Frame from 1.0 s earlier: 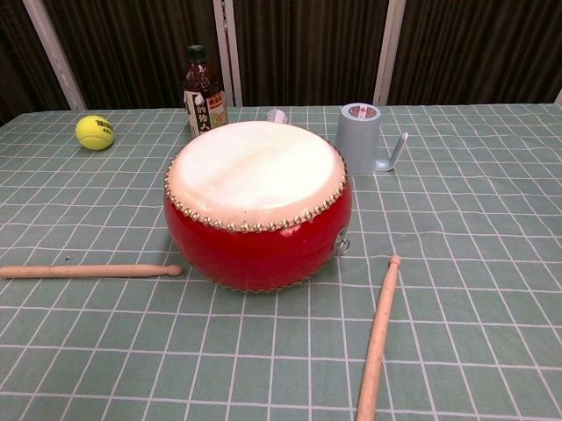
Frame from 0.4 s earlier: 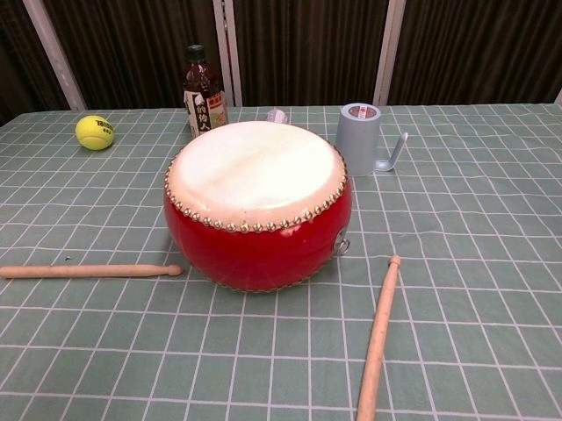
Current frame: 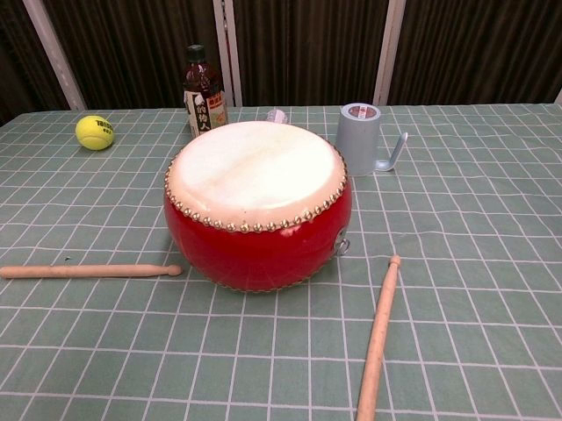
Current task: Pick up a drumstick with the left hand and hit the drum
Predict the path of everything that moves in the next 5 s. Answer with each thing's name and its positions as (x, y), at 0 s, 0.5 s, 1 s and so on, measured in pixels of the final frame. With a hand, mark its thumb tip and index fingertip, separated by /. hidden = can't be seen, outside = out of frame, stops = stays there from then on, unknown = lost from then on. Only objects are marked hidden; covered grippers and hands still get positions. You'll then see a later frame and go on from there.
wooden drumstick: (90, 271) (90, 271) (90, 271) (89, 272) (88, 272) (87, 273) (93, 246) (88, 125) (131, 62) (153, 119) (132, 158)
left five-fingered robot hand: outside (18, 231)/(26, 209) (62, 265)/(73, 243) (77, 281)/(87, 262) (73, 284)/(82, 267) (75, 282)/(79, 269) (73, 251)/(77, 239) (54, 140)/(59, 121) (113, 80)/(116, 56) (136, 133)/(142, 114) (118, 172)/(121, 155)

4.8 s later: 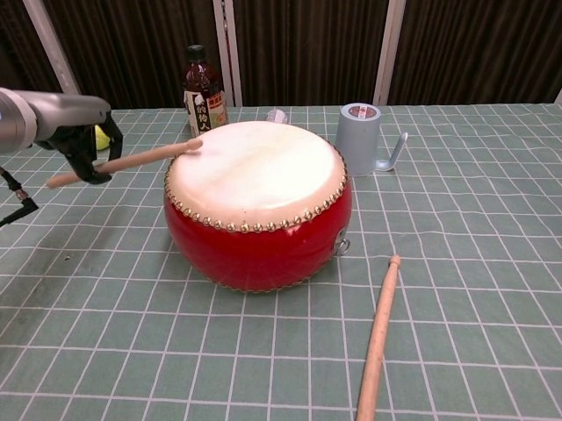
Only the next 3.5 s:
wooden drumstick: (124, 162) (144, 152) (151, 141) (102, 133) (48, 157) (68, 225) (116, 259) (124, 265)
left five-fingered robot hand: (111, 177)/(113, 160) (129, 163)/(131, 147) (135, 151)/(138, 134) (90, 151)/(92, 131) (41, 178)/(43, 161) (68, 245)/(72, 234) (55, 260)/(98, 201) outside

